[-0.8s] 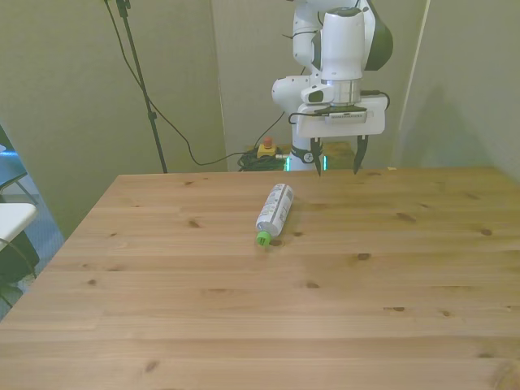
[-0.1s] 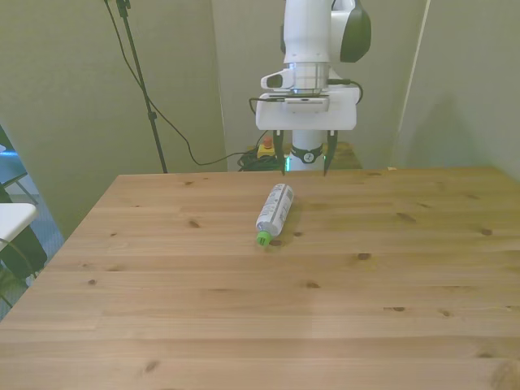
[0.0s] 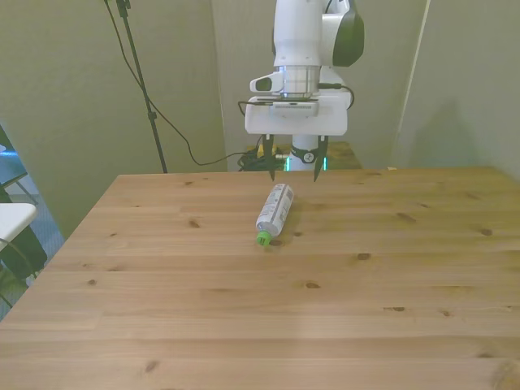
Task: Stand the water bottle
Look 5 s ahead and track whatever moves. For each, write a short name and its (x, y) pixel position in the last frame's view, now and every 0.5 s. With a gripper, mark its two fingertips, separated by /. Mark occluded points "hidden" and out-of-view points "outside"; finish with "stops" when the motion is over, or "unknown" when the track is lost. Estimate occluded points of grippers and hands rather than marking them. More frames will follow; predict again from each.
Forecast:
water bottle with green cap: (275, 213) (275, 213) (275, 213) (275, 213) (274, 213) (275, 212) (294, 212) (323, 208) (320, 223) (312, 252) (312, 291)
gripper: (274, 177)/(311, 179) (244, 213)/(281, 218) (244, 231)/(280, 237) (246, 236)/(281, 242) (247, 238)/(279, 243) (258, 239)/(273, 242) (275, 237)/(285, 239) (283, 206)/(295, 209) (304, 201)/(317, 204) (298, 230)/(313, 237) (297, 264)/(311, 272)

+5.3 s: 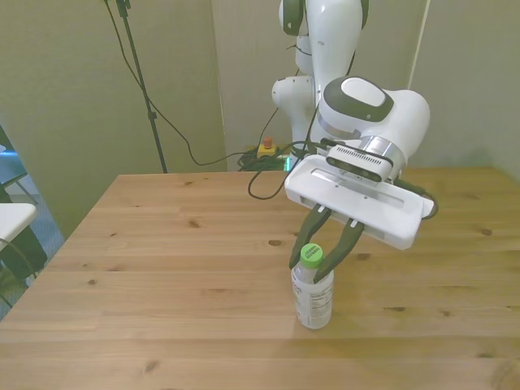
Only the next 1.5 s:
water bottle with green cap: (313, 290) (318, 279) stops
gripper: (301, 263)/(315, 271) (301, 259)/(331, 275) (303, 229)/(352, 249) (324, 203)/(369, 214)

